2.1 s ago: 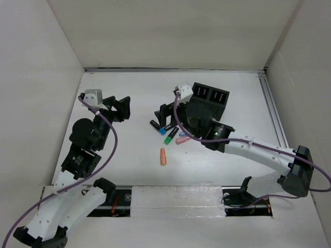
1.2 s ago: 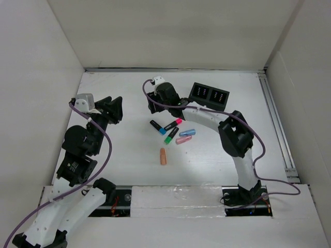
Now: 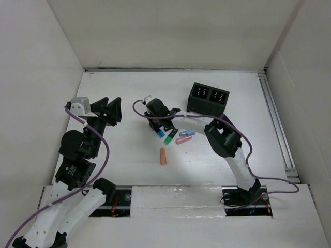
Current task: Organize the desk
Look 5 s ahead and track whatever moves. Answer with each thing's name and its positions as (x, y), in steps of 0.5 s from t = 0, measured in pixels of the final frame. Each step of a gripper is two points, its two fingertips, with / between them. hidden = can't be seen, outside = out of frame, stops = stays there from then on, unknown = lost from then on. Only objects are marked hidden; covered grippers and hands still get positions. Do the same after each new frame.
black highlighter with blue cap: (158, 130) (165, 120) (168, 117) (168, 117) (168, 117) (162, 117) (162, 116) (173, 102) (200, 74) (202, 81) hidden
robot's right gripper: (152, 125)/(154, 124) (162, 104)/(162, 104) (189, 78)/(189, 78) (162, 117)/(175, 111) (163, 115)/(174, 106) (163, 120)/(166, 117) (161, 118)/(163, 117) (167, 104)/(170, 102) (198, 76)/(202, 76) (199, 83)/(203, 83) (196, 84)/(203, 85)

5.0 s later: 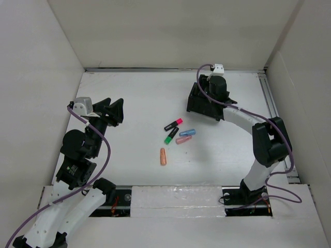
black highlighter with pink cap: (173, 125) (173, 125) (173, 125) hidden hidden hidden hidden (187, 85) hidden hidden hidden
robot's right gripper: (195, 84)/(204, 85) (183, 100)/(183, 100) (169, 129)/(181, 126) (165, 123)/(177, 122) (164, 124)/(175, 123) (163, 123)/(170, 121) (161, 122)/(166, 121) (191, 77)/(195, 78) (201, 83)/(206, 84) (199, 83)/(204, 84) (196, 84)/(197, 84)

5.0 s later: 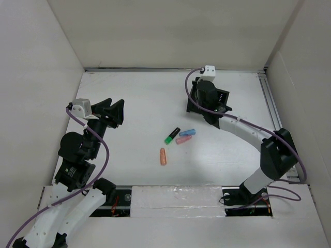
black highlighter with green cap: (172, 135) (172, 135) (172, 135) (171, 135) (171, 131) (179, 108) (203, 81) (202, 78) hidden hidden hidden
robot's right gripper: (194, 85)/(194, 85) (169, 135)/(178, 131) (167, 138)/(179, 135) (163, 133)/(173, 130) (166, 132)/(170, 131) (178, 96)/(182, 95) (201, 81)/(205, 81) (201, 76)/(205, 76) (197, 85)/(206, 85) (171, 111)/(177, 109) (162, 155)/(171, 149)

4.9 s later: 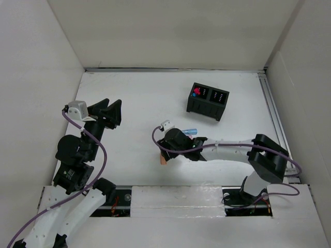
translucent orange tube: (163, 157) (164, 156) (167, 148) hidden hidden hidden hidden hidden hidden hidden hidden
translucent pink tube: (184, 139) (184, 139) hidden (184, 139) (184, 139) (184, 139) (184, 139) (181, 138) hidden (179, 127) hidden
robot's right gripper: (162, 153)/(171, 147) (160, 157)/(168, 152) (162, 154)/(165, 152) (198, 93)/(202, 94) (221, 89)/(225, 90) (203, 98)/(203, 98) (182, 142)/(193, 140) (173, 139)/(185, 136) (173, 137)/(178, 136) (178, 116)/(182, 116) (219, 85)/(223, 86)

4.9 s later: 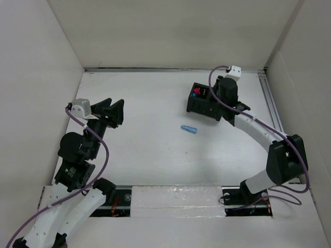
translucent blue tube: (189, 129) (189, 129) (189, 129) (189, 129) (186, 127) hidden (200, 97) hidden hidden hidden hidden
robot's left gripper: (111, 98)/(122, 99) (111, 98)/(123, 99) (112, 98)/(123, 99) (112, 98)/(124, 99) (112, 98)/(124, 99) (112, 98)/(124, 99) (113, 98)/(124, 99) (113, 98)/(124, 99) (113, 98)/(124, 99) (112, 98)/(126, 99) (114, 97)/(129, 100)
robot's right gripper: (215, 86)/(219, 87) (219, 87)/(225, 89) (198, 107)/(198, 107) (188, 135)/(202, 132) (183, 128)/(196, 126) (183, 135)/(187, 134) (201, 96)/(205, 97) (222, 88)/(226, 89) (212, 89)/(223, 92) (177, 107)/(177, 107) (163, 143)/(163, 143)

